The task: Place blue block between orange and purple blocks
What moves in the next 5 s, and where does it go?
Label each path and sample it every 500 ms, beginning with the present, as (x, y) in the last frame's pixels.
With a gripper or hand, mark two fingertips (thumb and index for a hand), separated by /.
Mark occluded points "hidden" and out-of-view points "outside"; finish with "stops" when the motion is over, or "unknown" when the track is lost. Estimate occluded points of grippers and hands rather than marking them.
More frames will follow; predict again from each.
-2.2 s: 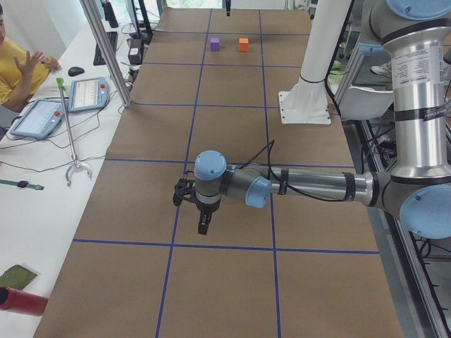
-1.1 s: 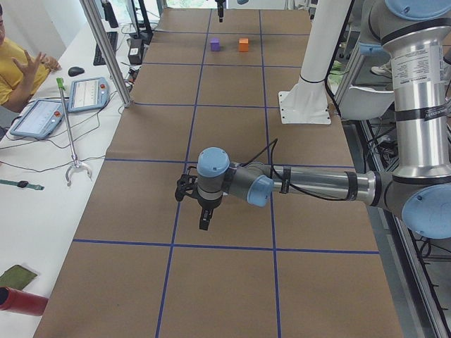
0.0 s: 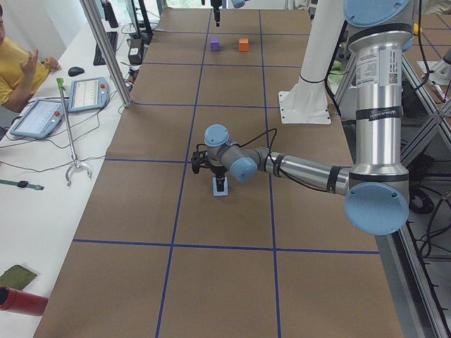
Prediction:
light blue block: (221, 186) (221, 186) (221, 177) (224, 151) (226, 124) (226, 105) (225, 94) (225, 86) stops
hand on the left: (25, 60)/(30, 51) (35, 59)/(41, 57) (42, 59)/(48, 60) (41, 59)/(47, 59) (40, 59)/(45, 58) (38, 56)/(43, 56) (35, 52)/(40, 51) (30, 49)/(36, 48) (22, 51)/(32, 45) (19, 55)/(29, 46) (22, 56)/(31, 48)
hand on the right: (42, 61)/(46, 66) (42, 57)/(48, 60) (42, 52)/(48, 53) (41, 45)/(45, 42) (39, 37)/(42, 31) (38, 34)/(42, 26) (38, 33)/(44, 26) (38, 37)/(45, 31) (42, 49)/(47, 48) (43, 54)/(47, 56) (42, 54)/(46, 57)
robot's left gripper: (221, 190)/(221, 172) (221, 194)/(221, 178) (220, 194)/(220, 177) (218, 185)/(218, 175) (220, 135)/(219, 126) (227, 101)/(227, 94) (225, 90)/(226, 84) (225, 89)/(226, 84) (223, 83)/(224, 73) (216, 88)/(218, 77) (207, 108)/(210, 97)
robot's right gripper: (217, 25)/(216, 19) (218, 25)/(216, 19) (218, 26)/(217, 20) (218, 26)/(217, 20) (218, 26)/(217, 20) (217, 26)/(215, 21) (216, 26)/(215, 20) (216, 27)/(214, 21) (214, 29)/(212, 24) (212, 28)/(211, 23) (215, 53)/(218, 48)

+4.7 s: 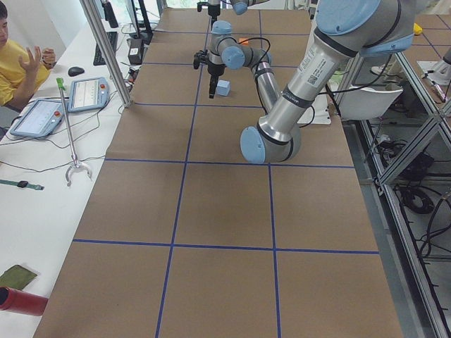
light blue block: (223, 87) (223, 87) (223, 87) (223, 87) (223, 87) (222, 85) (221, 83) hidden hidden (230, 42) (229, 44)
hand on the left: (19, 57)/(28, 47) (25, 56)/(33, 49) (31, 54)/(38, 52) (38, 53)/(43, 54) (42, 54)/(47, 56) (43, 57)/(49, 59) (44, 60)/(50, 62) (41, 61)/(47, 63) (37, 62)/(44, 65) (38, 62)/(45, 67) (41, 63)/(49, 67)
hand on the right: (42, 54)/(46, 56) (42, 54)/(46, 57) (42, 53)/(45, 57) (42, 52)/(44, 58) (43, 52)/(47, 57) (44, 53)/(49, 57) (45, 55)/(51, 57) (42, 55)/(46, 58) (38, 54)/(34, 47) (40, 54)/(42, 52) (42, 57)/(45, 58)
robot's left gripper: (211, 99)/(214, 87) (205, 111)/(209, 100) stops
robot's right gripper: (213, 36)/(214, 31) (219, 69)/(224, 64) (223, 84)/(228, 78) (220, 84)/(227, 79) (218, 86)/(225, 81) (218, 88)/(224, 82) (218, 88)/(222, 84) (213, 64)/(216, 61) (221, 45)/(224, 42) (229, 40)/(231, 36) (231, 41)/(232, 37)

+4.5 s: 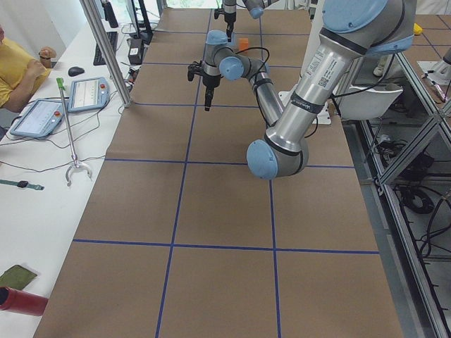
hand on the left: (37, 62)/(44, 67) (41, 63)/(48, 67) (45, 64)/(52, 67) stops
hand on the right: (40, 54)/(42, 52) (42, 57)/(45, 57) (43, 60)/(48, 63) stops
robot's left gripper: (207, 111)/(209, 99) (207, 111)/(209, 99) (207, 111)/(209, 99) (207, 111)/(209, 99) (207, 111)/(209, 99) (207, 111)/(209, 99) (207, 111)/(209, 99) (207, 110)/(209, 98) (207, 107)/(210, 95) (197, 128)/(204, 115) (184, 160)/(194, 142)
robot's right gripper: (229, 40)/(230, 36) (231, 41)/(232, 37) (230, 43)/(231, 39) (229, 44)/(230, 40) (227, 44)/(229, 40) (227, 45)/(229, 41) (227, 45)/(229, 41) (226, 45)/(228, 38) (220, 34)/(223, 29) (216, 20)/(218, 16) (217, 17)/(218, 13)

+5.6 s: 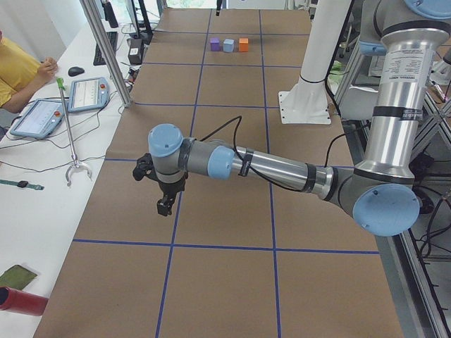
robot's left gripper: (169, 212)/(182, 191) (171, 237)/(182, 213) (176, 243)/(186, 218) (176, 243)/(185, 218) (176, 242)/(185, 217) (176, 241)/(185, 217) (177, 241)/(186, 216) (179, 238)/(187, 213) stops

